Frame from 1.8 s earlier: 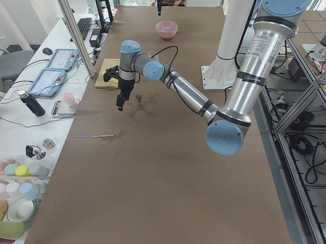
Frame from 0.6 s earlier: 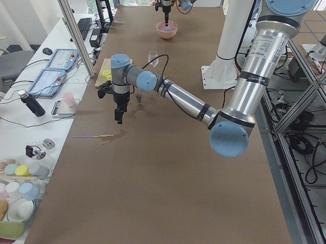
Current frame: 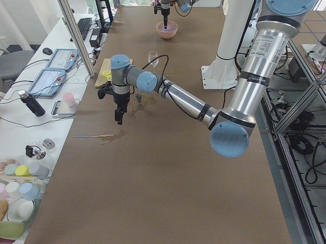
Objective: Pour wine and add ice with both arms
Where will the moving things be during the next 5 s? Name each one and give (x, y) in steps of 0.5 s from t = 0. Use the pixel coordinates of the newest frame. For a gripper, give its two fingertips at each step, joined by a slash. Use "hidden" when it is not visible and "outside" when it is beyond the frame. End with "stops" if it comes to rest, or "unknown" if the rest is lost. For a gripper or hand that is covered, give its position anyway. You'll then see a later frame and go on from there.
clear ice cube: (167, 29) (167, 29) (167, 29) (167, 29) (166, 28) (166, 26) (164, 24) (158, 22) (152, 20) (151, 28) (151, 38)
robot's left gripper: (120, 124)/(125, 113) (120, 125)/(125, 113) (119, 125)/(124, 114) (119, 125)/(123, 114) (119, 125)/(123, 113) (119, 124)/(123, 113) (118, 125)/(122, 113) (106, 124)/(113, 113) (104, 130)/(113, 118) (107, 135)/(115, 120) (107, 137)/(114, 122)
robot's right gripper: (166, 29)/(166, 23) (166, 29)/(166, 24) (166, 29)/(166, 25) (166, 29)/(166, 25) (167, 29)/(167, 27) (167, 29)/(167, 27) (164, 23)/(163, 22) (155, 17)/(155, 16) (150, 18)/(150, 17) (150, 27)/(151, 27) (150, 42)/(150, 42)

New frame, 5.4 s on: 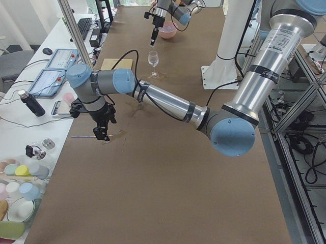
clear ice cube: (152, 46) (152, 51) (153, 57) (153, 62) stops
robot's left gripper: (108, 140)/(115, 124) (108, 141)/(115, 124) (108, 141)/(115, 125) (108, 141)/(115, 125) (106, 140)/(113, 124) (106, 139)/(113, 122) (113, 153)/(120, 135) (126, 169)/(132, 150) (132, 175)/(137, 156) (138, 186)/(143, 166) (139, 187)/(143, 167)
robot's right gripper: (151, 46)/(152, 46) (154, 48)/(154, 48) (154, 48)/(155, 48) (152, 44)/(153, 44) (146, 31)/(148, 29) (149, 21)/(149, 17) (156, 12)/(155, 8) (161, 7)/(161, 3) (162, 5)/(162, 1) stops

